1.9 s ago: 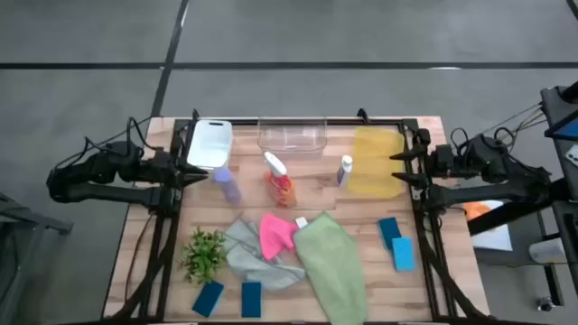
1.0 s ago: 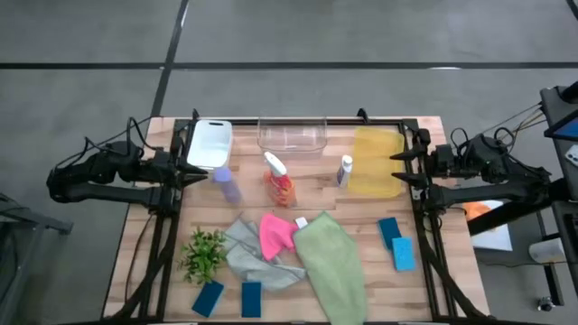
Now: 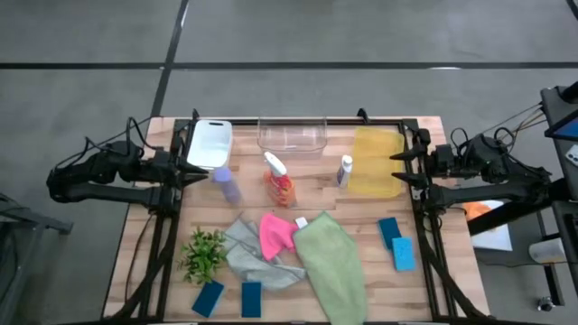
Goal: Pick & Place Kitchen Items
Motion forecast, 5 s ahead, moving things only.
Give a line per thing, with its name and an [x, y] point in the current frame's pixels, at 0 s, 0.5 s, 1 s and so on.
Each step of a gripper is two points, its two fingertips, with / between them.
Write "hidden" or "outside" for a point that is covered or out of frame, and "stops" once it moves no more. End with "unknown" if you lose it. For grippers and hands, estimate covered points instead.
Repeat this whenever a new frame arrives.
orange spray bottle: [280, 182] [280, 182] [280, 182] [280, 182] [280, 182] [280, 182] [280, 182] [280, 182] [280, 182] [281, 182] [270, 171]
robot's left gripper: [209, 172]/[209, 176] [213, 171]/[213, 174] [218, 161]/[220, 168] [217, 154]/[221, 173] [218, 153]/[221, 172] stops
robot's right gripper: [390, 174]/[388, 160] [389, 171]/[386, 157] [347, 170]/[349, 158] [325, 157]/[328, 145] [315, 161]/[320, 141] [291, 166]/[294, 144] [278, 170]/[282, 150] [270, 173]/[275, 152] [271, 172]/[274, 160] [274, 169]/[274, 163] [272, 159]/[273, 153]

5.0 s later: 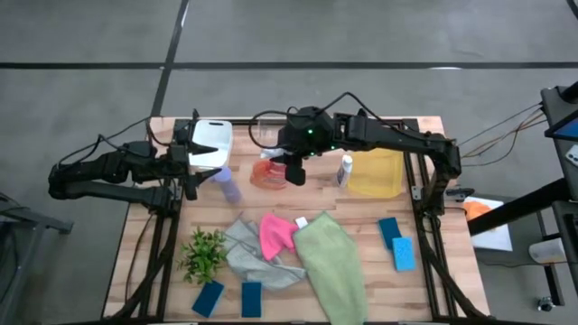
orange spray bottle: [270, 171] [263, 171] [285, 142] [300, 116] [298, 122] [297, 127] stops
robot's left gripper: [218, 149]/[222, 168] [219, 151]/[222, 171] [219, 150]/[222, 170] [219, 150]/[222, 170] [219, 150]/[222, 170] [219, 150]/[222, 170] [219, 150]/[222, 171] [219, 149]/[222, 169] [227, 157]/[229, 177] [227, 163]/[229, 182] [221, 161]/[225, 179]
robot's right gripper: [272, 159]/[273, 153] [267, 163]/[267, 157] [304, 136]/[305, 131] [307, 101]/[309, 96] [294, 107]/[295, 102] [291, 112]/[292, 108] [287, 112]/[293, 96] [267, 97]/[268, 77] [242, 145]/[239, 119] [281, 194]/[280, 167] [301, 218]/[298, 191]

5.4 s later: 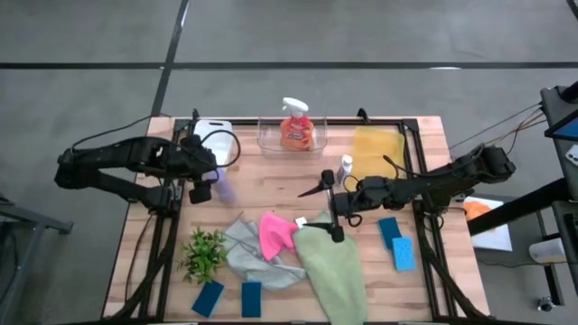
purple bottle: [222, 186] [222, 186] [222, 186] [224, 188] [225, 189] [229, 185] [244, 165] [249, 133] [260, 122] [268, 122] [271, 126]
robot's left gripper: [213, 161]/[216, 179] [214, 165]/[216, 183] [215, 166]/[217, 183] [220, 174]/[221, 191] [222, 175]/[223, 192] [222, 173]/[223, 186] [235, 157]/[238, 169] [237, 124]/[243, 135] [252, 111]/[258, 121] [259, 110]/[265, 120] [262, 114]/[267, 124]
robot's right gripper: [302, 223]/[298, 198] [304, 229]/[299, 204] [305, 231]/[299, 206] [305, 231]/[299, 206] [305, 232]/[299, 206] [305, 232]/[299, 207] [310, 233]/[303, 207] stops

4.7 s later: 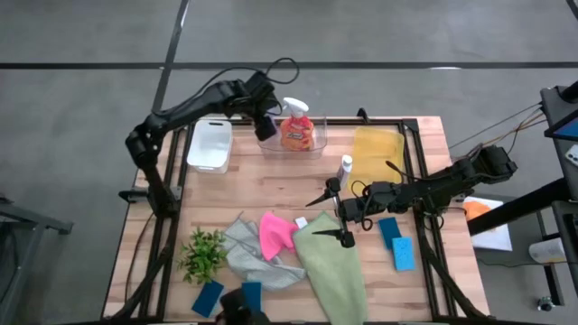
robot's left gripper: [262, 112]/[267, 122] [262, 116]/[267, 126] [263, 117]/[269, 130] [260, 113]/[266, 127] [259, 96]/[265, 113] [243, 128]/[247, 145] [238, 145]/[242, 162] [239, 148]/[242, 164] stops
robot's right gripper: [312, 232]/[306, 207] [312, 232]/[306, 207] [312, 232]/[306, 207] [312, 232]/[306, 207] [311, 231]/[306, 206] [329, 209]/[329, 184] [324, 190]/[328, 168] [335, 173]/[345, 154] [339, 165]/[351, 150] [340, 164]/[353, 151] [339, 170]/[351, 157]

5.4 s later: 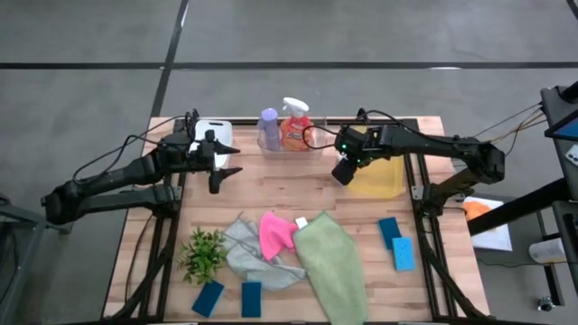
small white bottle: [341, 170] [329, 165] [302, 161] [308, 151] [325, 124] [324, 122] [320, 126] [318, 130] stops
robot's right gripper: [343, 166]/[347, 162] [334, 161]/[338, 156] [309, 165]/[311, 160] [324, 152]/[327, 148] [335, 124]/[340, 120] [326, 120]/[330, 116] [319, 127]/[323, 123] [318, 131]/[321, 127] [314, 132]/[323, 122] [311, 110]/[322, 98] [304, 111]/[313, 96]

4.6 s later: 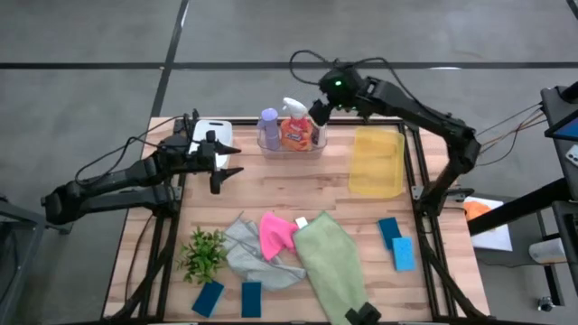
green cloth: [334, 268] [334, 268] [334, 268] [334, 268] [334, 268] [334, 268] [334, 268] [334, 269] [334, 270] [328, 265] [314, 254]
robot's left gripper: [241, 151]/[243, 168] [231, 149]/[233, 167] [216, 159]/[217, 176] [223, 163]/[223, 180] [226, 166]/[227, 182] [226, 165]/[228, 181] [226, 164]/[228, 180] [226, 167]/[228, 182] stops
robot's right gripper: [313, 103]/[325, 91] [304, 131]/[311, 114] [317, 195]/[317, 175] [320, 226]/[319, 206] [311, 235]/[310, 216] [305, 244]/[304, 226] [312, 248]/[311, 230] [312, 246]/[311, 231] [315, 243]/[315, 243] [317, 232]/[317, 232] [317, 229]/[317, 229]

